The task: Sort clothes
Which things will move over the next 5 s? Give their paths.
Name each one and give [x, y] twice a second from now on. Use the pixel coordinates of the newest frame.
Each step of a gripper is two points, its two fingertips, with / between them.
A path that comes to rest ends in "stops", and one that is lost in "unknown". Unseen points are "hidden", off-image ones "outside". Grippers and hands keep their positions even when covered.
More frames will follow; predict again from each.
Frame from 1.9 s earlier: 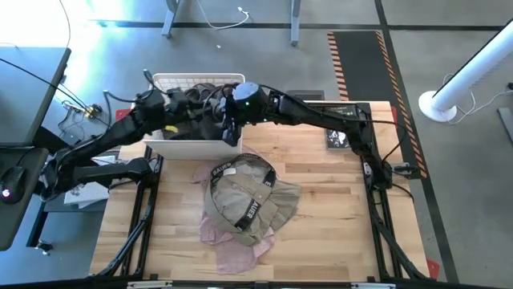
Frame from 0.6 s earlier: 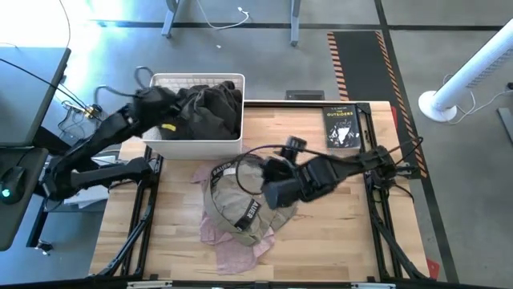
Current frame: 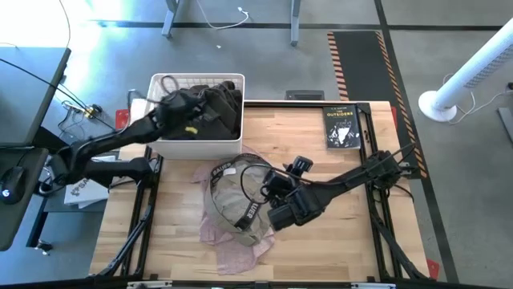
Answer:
khaki shorts with black waistband: [248, 199] [248, 199] [248, 199] [248, 199] [248, 199] [250, 198] [252, 197] [248, 173] [234, 113] [199, 101] [197, 106]
robot's left gripper: [206, 99]/[207, 100] [219, 117]/[219, 117] [212, 103]/[212, 103] [207, 123]/[207, 123] [209, 126]/[209, 126] [209, 127]/[209, 127] [208, 127]/[208, 127] [202, 121]/[202, 121] [168, 117]/[168, 117] [170, 116]/[170, 116] [183, 112]/[183, 112]
robot's right gripper: [277, 176]/[283, 166] [276, 178]/[282, 168] [276, 179]/[282, 168] [283, 177]/[288, 168] [260, 198]/[262, 189] [251, 195]/[256, 182] [257, 187]/[258, 186] [248, 141]/[249, 140] [229, 57]/[230, 55] [200, 81]/[201, 79] [214, 117]/[215, 113]

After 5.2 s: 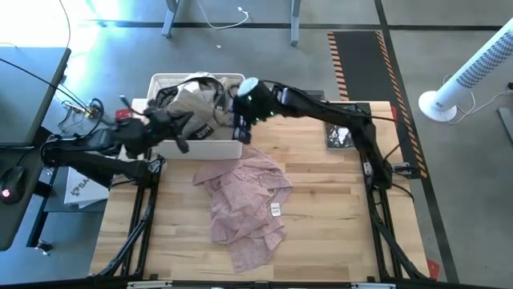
robot's left gripper: [193, 112]/[193, 112] [227, 102]/[227, 102] [219, 110]/[219, 110] [218, 103]/[218, 103] [200, 95]/[200, 95] [196, 118]/[196, 118] [208, 92]/[208, 92] [224, 117]/[224, 117] [219, 102]/[219, 102] [226, 170]/[226, 170] [240, 187]/[238, 196]
robot's right gripper: [228, 127]/[229, 121] [265, 176]/[265, 169] [280, 192]/[281, 186] [281, 184]/[283, 178] [281, 186]/[283, 180] [281, 185]/[282, 179] [281, 185]/[282, 179] [281, 186]/[282, 180] [281, 186]/[282, 180] [282, 185]/[283, 179] [291, 183]/[293, 177]

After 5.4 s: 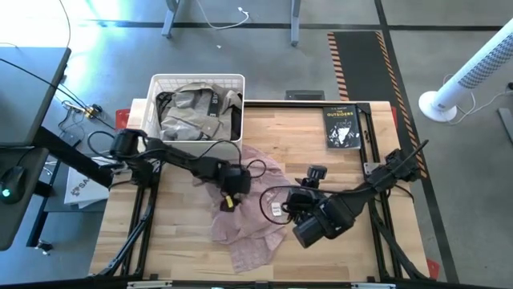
pink shirt: [246, 205] [247, 205] [245, 182] [242, 128] [174, 39] [205, 83] [211, 104] [204, 110] [201, 112] stops
robot's left gripper: [241, 189]/[237, 203] [244, 200]/[243, 201] [248, 178]/[248, 180] [222, 98]/[223, 101] [153, 22]/[156, 25] [193, 75]/[194, 77] [203, 77]/[205, 79] [183, 107]/[185, 108] [186, 116]/[188, 118] [166, 98]/[171, 102] [205, 83]/[209, 87]

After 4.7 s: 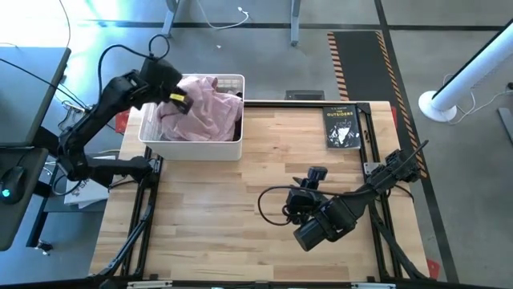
robot's left gripper: [178, 90]/[183, 94] [212, 97]/[216, 101] [214, 109]/[218, 112] [207, 91]/[209, 94] [207, 110]/[209, 112] [205, 105]/[208, 107] [215, 92]/[218, 95] [227, 109]/[229, 111] [213, 107]/[215, 110] [191, 140]/[191, 140] [201, 150]/[201, 150]
robot's right gripper: [291, 185]/[293, 178] [290, 185]/[293, 178] [290, 185]/[293, 179] [290, 185]/[292, 179] [289, 185]/[291, 178] [289, 185]/[291, 178] [288, 184]/[290, 177] [288, 184]/[290, 177] [294, 185]/[296, 178] [315, 173]/[318, 165] [330, 173]/[332, 167]

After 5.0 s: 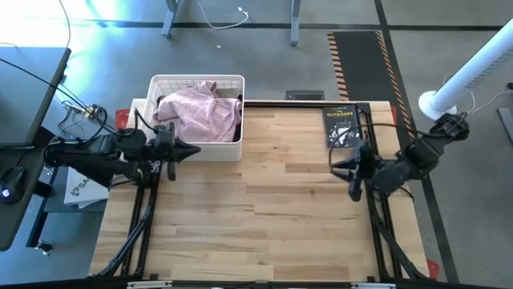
robot's left gripper: [201, 150]/[201, 150] [206, 148]/[206, 148] [191, 142]/[191, 142] [201, 156]/[201, 156] [198, 166]/[198, 166] [206, 152]/[206, 152] [205, 150]/[205, 150] [212, 170]/[212, 170] [217, 167]/[217, 167] [207, 161]/[207, 161] [206, 164]/[206, 164]
robot's right gripper: [330, 173]/[332, 167] [312, 164]/[311, 162] [330, 156]/[330, 156] [326, 161]/[326, 161] [325, 161]/[325, 161] [325, 160]/[325, 160] [325, 160]/[325, 160] [325, 160]/[325, 160] [324, 160]/[324, 160] [324, 162]/[324, 162] [320, 167]/[320, 167]

